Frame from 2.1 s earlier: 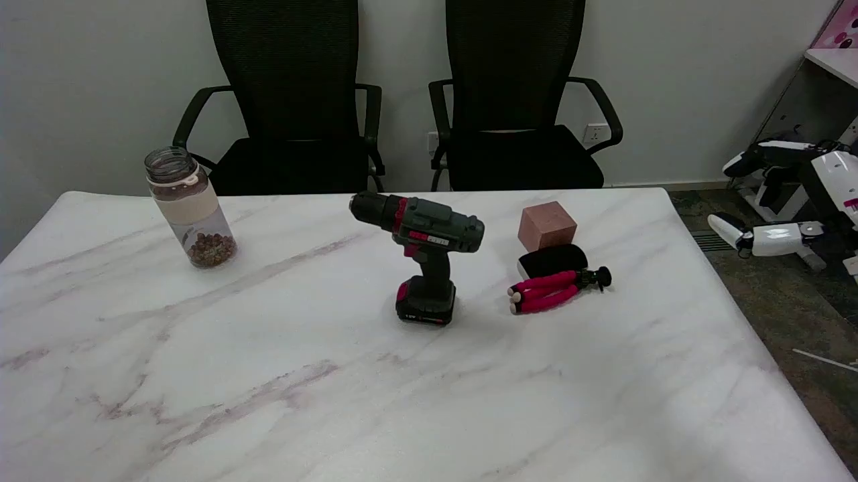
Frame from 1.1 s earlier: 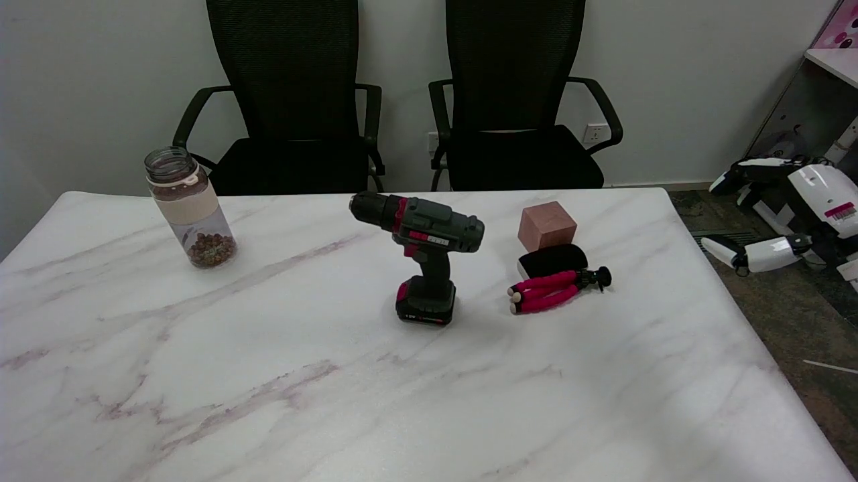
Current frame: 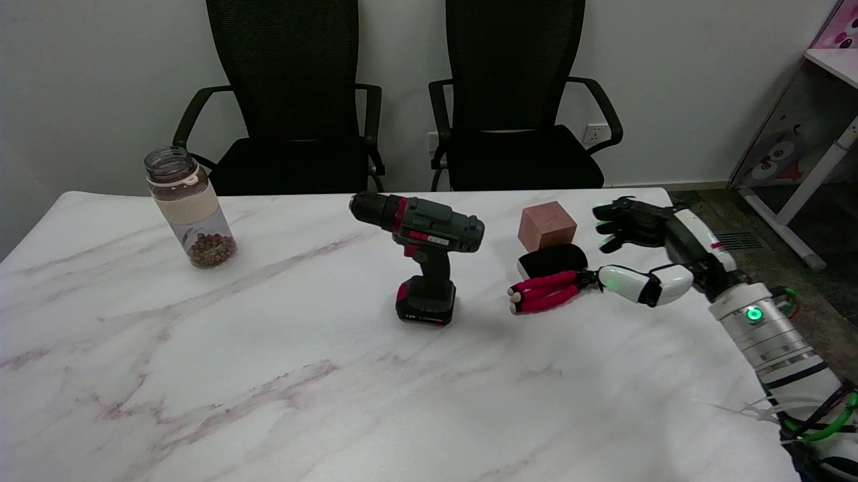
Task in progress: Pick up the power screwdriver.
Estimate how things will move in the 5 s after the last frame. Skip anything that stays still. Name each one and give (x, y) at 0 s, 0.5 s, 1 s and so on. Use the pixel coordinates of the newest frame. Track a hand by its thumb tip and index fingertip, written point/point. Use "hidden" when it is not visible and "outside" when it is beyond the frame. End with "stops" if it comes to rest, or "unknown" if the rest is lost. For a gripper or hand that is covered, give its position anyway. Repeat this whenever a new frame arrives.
white and black five-fingered robot hand: (599, 273)/(593, 212) (559, 277)/(546, 214) (533, 281)/(519, 214) (507, 279)/(498, 216) (477, 281)/(467, 220) (452, 283)/(444, 224) (432, 284)/(426, 228) (420, 283)/(414, 230) (412, 280)/(408, 232) (407, 276)/(403, 233) (405, 272)/(401, 236)

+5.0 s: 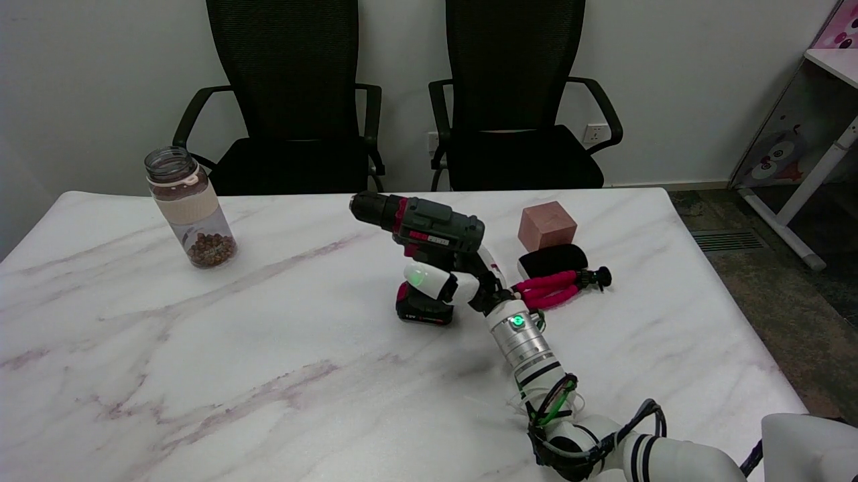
black and red power screwdriver: (422, 253) (422, 253) (424, 253) (431, 256) (429, 254) (425, 249) (422, 238) (420, 223) (416, 205) (416, 174) (410, 134)
white and black five-fingered robot hand: (405, 272)/(401, 236) (399, 281)/(399, 258) (391, 278)/(401, 264) (395, 265)/(405, 253) (393, 261)/(403, 244) (388, 254)/(395, 239) (385, 240)/(390, 223) (382, 220)/(387, 200) (379, 200)/(379, 181) (378, 168)/(370, 149) (369, 129)/(367, 110)

